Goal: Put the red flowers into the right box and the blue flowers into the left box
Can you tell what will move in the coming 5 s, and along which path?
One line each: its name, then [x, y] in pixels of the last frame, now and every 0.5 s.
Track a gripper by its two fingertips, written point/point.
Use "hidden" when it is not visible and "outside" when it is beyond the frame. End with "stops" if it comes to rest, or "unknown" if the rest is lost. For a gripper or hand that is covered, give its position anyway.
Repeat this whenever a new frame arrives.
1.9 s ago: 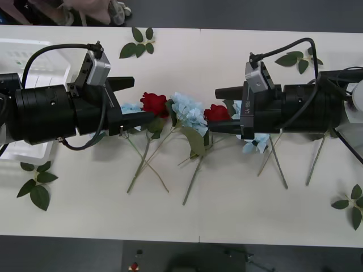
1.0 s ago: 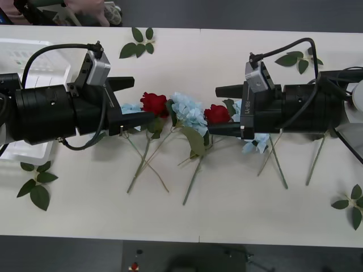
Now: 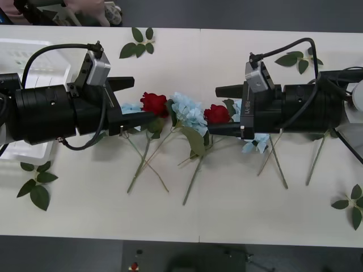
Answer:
blue hydrangea flower: [123, 128] [123, 128] [123, 128] [123, 128] [123, 128] [123, 128] [122, 128] [120, 128] [116, 128] [112, 99] [6, 85]
red rose: [328, 121] [328, 121] [328, 121] [328, 121] [328, 121] [328, 121] [328, 121] [328, 121] [328, 121] [326, 121] [318, 114]
left gripper: [134, 82]/[154, 117] [134, 82]/[154, 117] [121, 82]/[141, 110] [98, 107]/[114, 119] [103, 142]/[117, 144] [120, 138]/[138, 139] [116, 136]/[134, 137] [115, 135]/[130, 136] [113, 133]/[117, 133] [107, 106]/[110, 107] outside
right gripper: [216, 92]/[208, 129] [219, 108]/[212, 142] [234, 111]/[242, 136] [271, 98]/[298, 114] [302, 94]/[325, 109] [312, 99]/[333, 110] [318, 108]/[337, 115] [320, 117]/[337, 123] [316, 120]/[333, 125] [313, 122]/[326, 126] [313, 121]/[316, 123]

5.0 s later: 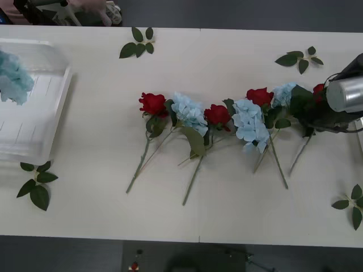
blue hydrangea flower: [6, 85] [9, 110] stops
red rose: [150, 127] [150, 127] [150, 127] [150, 127] [150, 127] [150, 127] [150, 127] [149, 126] [145, 95] [181, 40] [230, 30]
red rose: [318, 114] [328, 97] hidden hidden hidden hidden hidden hidden hidden hidden hidden
left gripper: outside outside outside outside [136, 122]/[155, 124] [141, 128]/[159, 130] [141, 131]/[159, 133] [145, 131]/[153, 132] [145, 101]/[149, 102] [180, 50]/[183, 51] [227, 38]/[231, 39]
right gripper: [313, 121]/[316, 123] [332, 100]/[335, 102] outside outside outside outside [341, 96]/[356, 99] [305, 106]/[321, 109] [277, 113]/[293, 117] [262, 114]/[277, 118] [270, 99]/[285, 104]

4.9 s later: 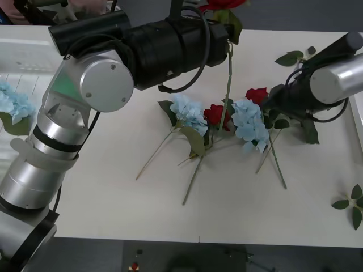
red rose: [228, 31] [236, 27] [236, 25] [237, 24] [236, 24] [234, 22] [230, 22] [253, 34] [362, 57] hidden hidden
left gripper: [225, 40]/[229, 41] [235, 33]/[239, 34] [236, 31]/[239, 32] [236, 29]/[239, 31] [236, 29]/[239, 31] [234, 29]/[238, 29] [225, 27]/[248, 16] [214, 26]/[252, 12] [128, 118]/[145, 121] [149, 130]/[167, 135] [165, 140]/[181, 145]
right gripper: [261, 105]/[276, 110] [305, 76]/[324, 78] [291, 83]/[292, 92] [272, 90]/[257, 106] [227, 89]/[209, 109] [196, 83]/[185, 94] [192, 88]/[189, 92] [229, 101]/[227, 105] outside outside outside

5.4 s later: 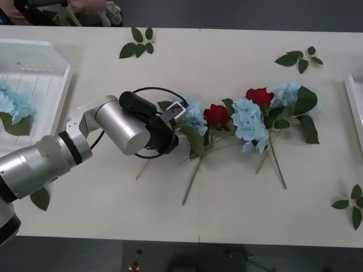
blue hydrangea flower: [181, 124] [149, 107] [31, 60] [19, 79] [27, 90] [27, 91] [27, 91] [27, 91] [27, 91] hidden [27, 91]
blue hydrangea flower: [292, 110] [292, 110] [292, 110] [292, 110] [291, 110] [290, 108] [291, 105] stops
left gripper: [164, 138]/[170, 141] [131, 121]/[134, 123] [23, 74]/[27, 76] [20, 89]/[36, 90] [79, 86]/[95, 86] [133, 92]/[149, 92] [159, 104]/[175, 105] [177, 111]/[193, 114] [163, 95]/[180, 109] [157, 84]/[172, 100] [143, 86]/[154, 113]
right gripper: outside outside [301, 121]/[315, 125] [279, 120]/[294, 124] [270, 122]/[285, 125] [269, 119]/[282, 122] [272, 115]/[284, 119] [278, 109]/[291, 113] [301, 96]/[314, 101] [290, 104]/[306, 109] [277, 107]/[294, 111]

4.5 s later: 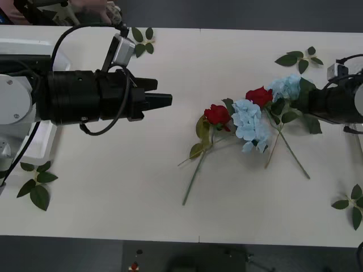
red rose: [273, 116] [273, 116] [273, 115] [274, 113] [273, 110] [267, 113] stops
blue hydrangea flower: [292, 103] [292, 103] [292, 102] [293, 100] [297, 85] [313, 52] [288, 33] [232, 26] [172, 23] [174, 27] [156, 25]
left gripper: [157, 84]/[172, 100] [143, 86]/[154, 113] [137, 87]/[147, 119] [137, 88]/[147, 121] [137, 88]/[147, 121] [137, 88]/[147, 121] [137, 88]/[147, 121] [146, 88]/[157, 116] [157, 89]/[169, 110] [179, 94]/[183, 99] [158, 89]/[161, 93]
right gripper: [290, 104]/[306, 109] [277, 107]/[294, 111] [276, 108]/[287, 111] [284, 105]/[288, 107] [294, 90]/[297, 92] [316, 60]/[319, 62] [288, 39]/[290, 41] [233, 30]/[234, 33] [174, 24]/[173, 27] [177, 27]/[176, 30] [174, 24]/[166, 26]

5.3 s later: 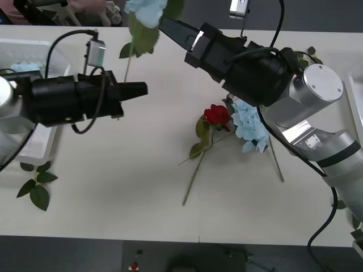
red rose: [265, 114] [266, 114] [266, 115] [266, 115] [266, 115] [266, 115] [267, 115] [271, 115] [280, 105] [308, 67] hidden
blue hydrangea flower: [145, 24] [97, 52] [50, 80] [2, 109] [2, 109] [2, 109] hidden hidden hidden hidden hidden
left gripper: [146, 87]/[147, 90] outside outside outside outside [85, 77]/[101, 95] [139, 85]/[160, 112] [149, 89]/[167, 123] [146, 92]/[164, 128] [141, 100]/[158, 136] [140, 99]/[157, 136]
right gripper: [172, 23]/[159, 24] [206, 45]/[209, 48] [240, 67]/[258, 72] [273, 89]/[307, 96] [276, 99]/[307, 102] [264, 110]/[287, 111] [260, 112]/[277, 114] [268, 113]/[274, 114] [278, 103]/[281, 104] [307, 66]/[311, 66] outside

